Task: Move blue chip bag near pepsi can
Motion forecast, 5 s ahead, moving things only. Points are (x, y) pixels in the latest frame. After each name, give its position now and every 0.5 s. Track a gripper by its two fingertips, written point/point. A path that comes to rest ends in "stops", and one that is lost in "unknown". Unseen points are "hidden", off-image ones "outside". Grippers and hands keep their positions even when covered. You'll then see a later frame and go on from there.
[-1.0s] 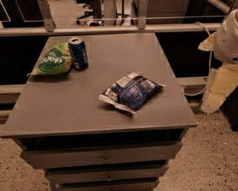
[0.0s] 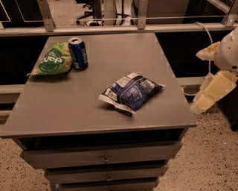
blue chip bag: (131, 93) (131, 93) (131, 93) (131, 93) (131, 93) (131, 93) (131, 93) (131, 93) (125, 90) (124, 85) (129, 75)
robot gripper: (193, 110)/(197, 54) (180, 111)/(189, 59) (169, 109)/(180, 58) (165, 109)/(178, 59) (153, 108)/(165, 62) (143, 108)/(154, 64) (139, 107)/(150, 66) (136, 107)/(147, 67) (132, 95)/(138, 75) (133, 85)/(138, 73) (139, 73)/(145, 65)

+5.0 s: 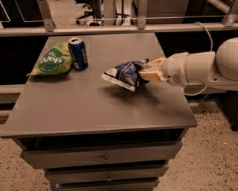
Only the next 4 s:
blue chip bag: (129, 75) (133, 60) (128, 54) (119, 56) (111, 57) (106, 60) (102, 64) (100, 67) (100, 68)
robot gripper: (139, 73)/(145, 65) (143, 59)/(149, 52) (137, 53)/(144, 46) (127, 55)/(134, 47) (120, 56)/(126, 49) (114, 58)/(121, 51) (110, 62)/(118, 54) (107, 69)/(120, 54) (105, 81)/(132, 46)

